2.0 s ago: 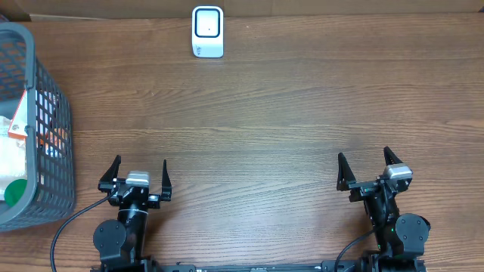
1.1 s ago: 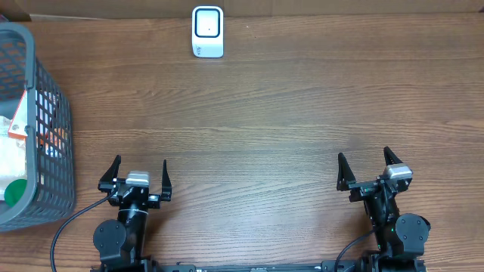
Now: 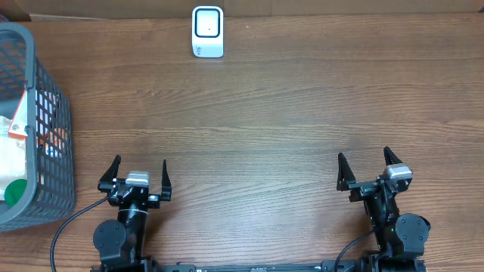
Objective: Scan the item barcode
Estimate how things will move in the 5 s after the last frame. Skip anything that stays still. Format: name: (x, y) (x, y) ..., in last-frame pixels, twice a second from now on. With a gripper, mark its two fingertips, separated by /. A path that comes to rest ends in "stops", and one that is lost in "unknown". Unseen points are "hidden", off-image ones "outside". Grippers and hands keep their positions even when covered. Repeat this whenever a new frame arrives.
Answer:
robot's left gripper: (120, 157)/(163, 161) (115, 154)/(160, 158) (111, 122)/(157, 130) (111, 93)/(154, 94) (112, 82)/(154, 80) (34, 79)/(80, 58) outside outside outside/(10, 159) (3, 200)/(26, 168) (4, 205)/(27, 173)

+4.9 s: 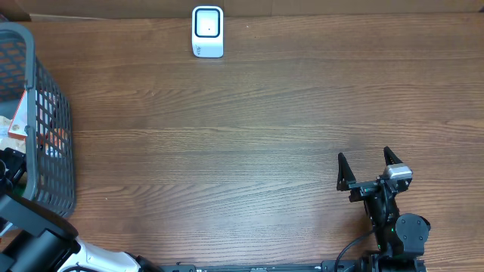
green-lidded jar: (18, 191) (18, 191) (28, 187) (34, 184) (41, 176) (42, 174) (42, 174) (36, 177) (5, 140) (22, 84) (125, 89)
robot's left gripper: (4, 204)/(27, 172) outside/(14, 158) (8, 207)/(33, 172) (15, 208)/(39, 172) outside/(16, 142) (21, 182)/(44, 148) (35, 186)/(55, 154) (42, 183)/(54, 163) outside (1, 77)/(22, 56) (123, 77)/(150, 70)

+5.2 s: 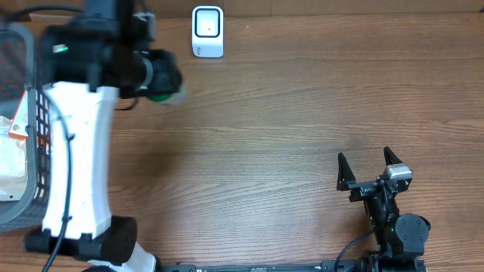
green-lidded jar: (166, 91) (217, 116) (228, 135) (234, 133) stops
robot's left gripper: (157, 86)/(183, 83) (208, 110)/(230, 110) (220, 129)/(240, 129) (223, 129)/(251, 129) (218, 106)/(250, 104) (50, 77)/(93, 52) outside outside/(11, 153) outside/(6, 145) outside/(18, 151) outside/(20, 156)

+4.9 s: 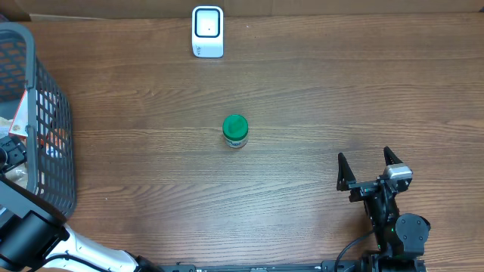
cream plastic pouch: (12, 159) (13, 162) (13, 162) (13, 162) (13, 164) (14, 167) (14, 171) (14, 172) (14, 172) (10, 168) (6, 165)
robot's left gripper: outside/(22, 155) (5, 166)/(18, 159) outside outside/(8, 147) (2, 180)/(30, 162) (13, 179)/(27, 170) outside/(8, 154) outside (5, 195)/(30, 172) (6, 190)/(26, 175) (18, 184)/(18, 184)

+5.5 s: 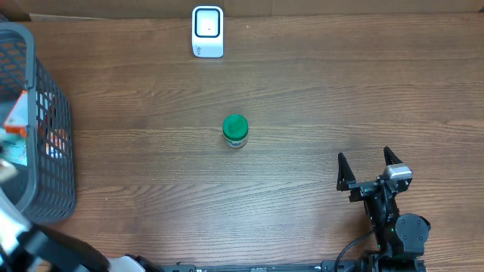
cream plastic pouch: (2, 162) (28, 106) (77, 89) (160, 133) (193, 150) stops
orange and white box: (29, 115) hidden hidden (39, 119) hidden (39, 119) stops
robot's left gripper: outside outside (119, 94)/(119, 94) (181, 138)/(183, 138) (148, 92)/(181, 83) outside outside outside/(24, 132) (8, 138)/(30, 121) (28, 124)/(47, 111) (34, 116)/(38, 113)

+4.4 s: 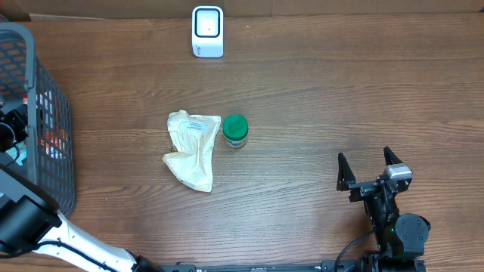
orange and white box: (39, 119) (42, 121) (45, 121) (45, 122) (45, 123) (45, 124) (45, 125) (46, 125) (47, 125) (27, 97) (61, 67)
robot's left gripper: (23, 125)/(43, 111) (34, 118)/(41, 112) (36, 115)/(37, 114) (38, 135)/(50, 113) (35, 141)/(53, 118) (36, 142)/(62, 119) (33, 135)/(64, 120) (41, 135)/(71, 123) (54, 128)/(64, 123) (17, 97)/(28, 90) (48, 50)/(63, 45)

